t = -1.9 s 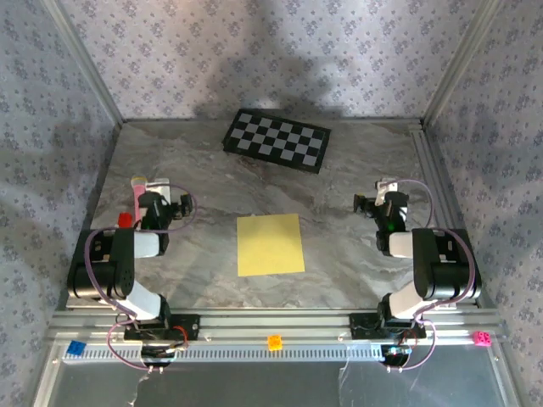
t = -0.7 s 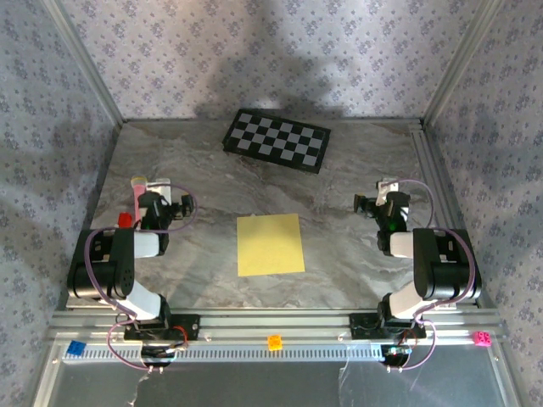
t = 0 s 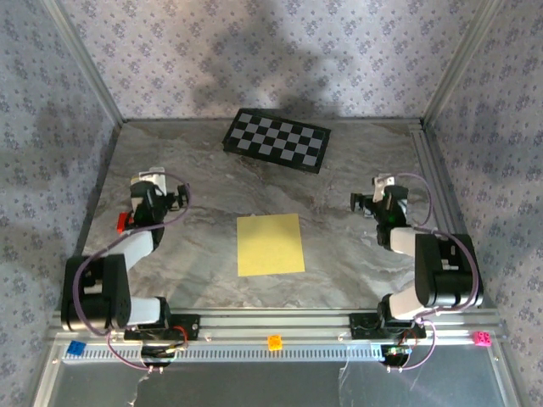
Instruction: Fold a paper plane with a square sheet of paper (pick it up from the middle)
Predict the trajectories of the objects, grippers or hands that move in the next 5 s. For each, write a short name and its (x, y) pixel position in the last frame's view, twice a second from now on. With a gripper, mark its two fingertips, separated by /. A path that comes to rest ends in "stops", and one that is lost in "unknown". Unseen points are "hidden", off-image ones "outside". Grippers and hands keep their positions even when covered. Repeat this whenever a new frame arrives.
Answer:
yellow square paper sheet: (270, 244) (270, 244) (270, 244) (270, 244) (270, 244) (269, 244) (256, 234) stops
robot's left gripper: (154, 188)/(183, 185) (141, 194)/(169, 181) (182, 203)/(208, 195) (221, 221)/(247, 221) (265, 232)/(289, 235) (254, 240)/(279, 242) (242, 229)/(265, 233) (238, 216)/(263, 216) (238, 229)/(263, 228) (240, 232)/(264, 232) (241, 232)/(266, 232)
robot's right gripper: (357, 194)/(386, 193) (359, 194)/(388, 199) (352, 206)/(378, 217) (335, 219)/(359, 230) (336, 215)/(360, 226) (340, 216)/(365, 227) (337, 216)/(362, 228) (331, 213)/(357, 222) (326, 213)/(354, 220) stops

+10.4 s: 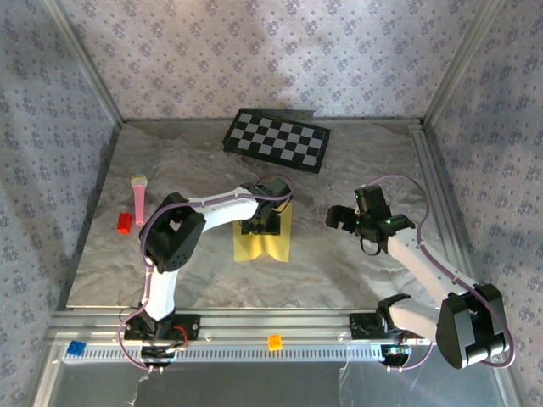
yellow square paper sheet: (262, 230) (257, 228) (253, 227) (253, 226) (253, 226) (255, 225) (253, 225) (252, 223) (268, 207) (283, 220) (283, 225)
robot's left gripper: (252, 232)/(271, 232) (248, 230)/(270, 231) (242, 225)/(266, 226) (242, 223)/(266, 224) (245, 225)/(267, 226) (250, 224)/(265, 225) (250, 227)/(260, 227) (250, 221)/(257, 221) (261, 206)/(269, 203) (276, 219)/(282, 215) (272, 226)/(280, 222)
robot's right gripper: (332, 218)/(360, 226) (332, 218)/(360, 226) (332, 218)/(360, 226) (332, 218)/(359, 226) (332, 218)/(359, 226) (332, 218)/(359, 226) (332, 217)/(359, 225) (332, 216)/(360, 225) (338, 209)/(363, 221) (330, 204)/(352, 216) (321, 210)/(341, 221)

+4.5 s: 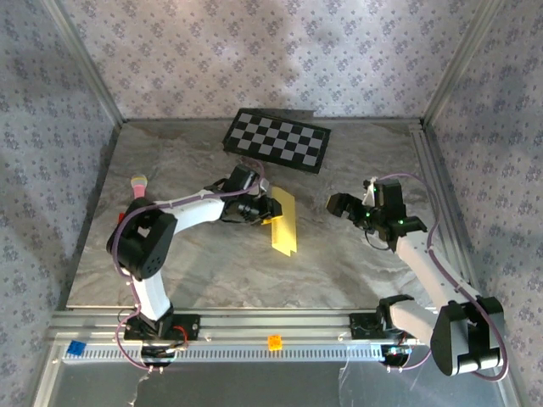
yellow square paper sheet: (283, 220) (283, 225) (283, 229) (282, 230) (281, 230) (277, 230) stops
robot's left gripper: (276, 219)/(282, 215) (272, 226)/(280, 222) (271, 229)/(281, 227) (267, 231)/(278, 228) (264, 230)/(280, 228) (258, 227)/(274, 225) (255, 230)/(271, 230) stops
robot's right gripper: (330, 204)/(352, 216) (321, 210)/(341, 221) (312, 216)/(333, 225) (310, 216)/(331, 225) (310, 216)/(331, 225) (309, 217)/(331, 225) (307, 219)/(328, 227) stops

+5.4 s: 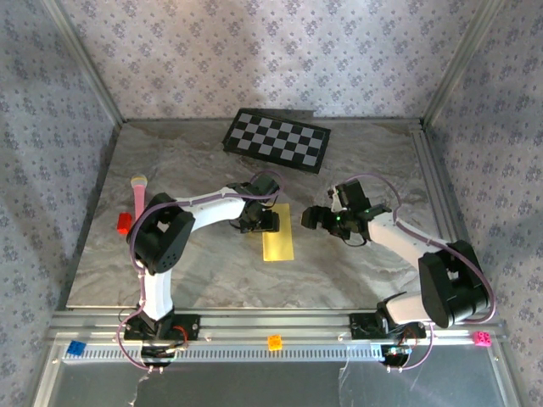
robot's left gripper: (254, 230)/(272, 229) (254, 230)/(272, 229) (254, 230)/(272, 229) (254, 230)/(272, 230) (254, 230)/(272, 230) (254, 230)/(272, 230) (249, 222)/(268, 220) (269, 212)/(270, 212) (276, 221)/(276, 221) (270, 230)/(271, 229) (271, 231)/(272, 231)
robot's right gripper: (304, 222)/(326, 229) (304, 224)/(324, 230) (301, 227)/(314, 230) (299, 230)/(303, 231) (286, 228)/(286, 228) (285, 231)/(285, 231) (288, 230)/(288, 230) stops

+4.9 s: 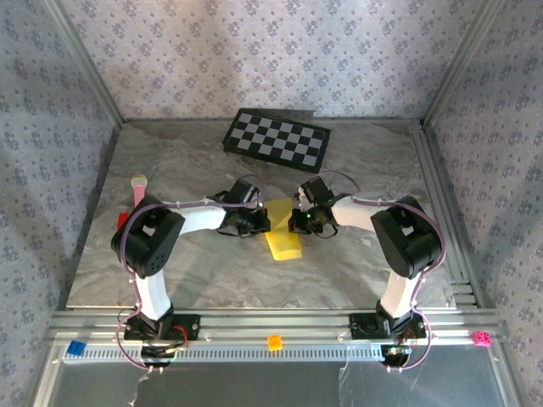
robot's left gripper: (269, 231)/(270, 231) (275, 234)/(275, 234) (267, 237)/(268, 237) (275, 237)/(276, 237) (271, 244)/(272, 244) (275, 245)/(275, 245) (271, 251)/(271, 251) (275, 252)/(275, 252) (275, 255)/(276, 254) (274, 259)/(274, 259) (273, 261)/(274, 261)

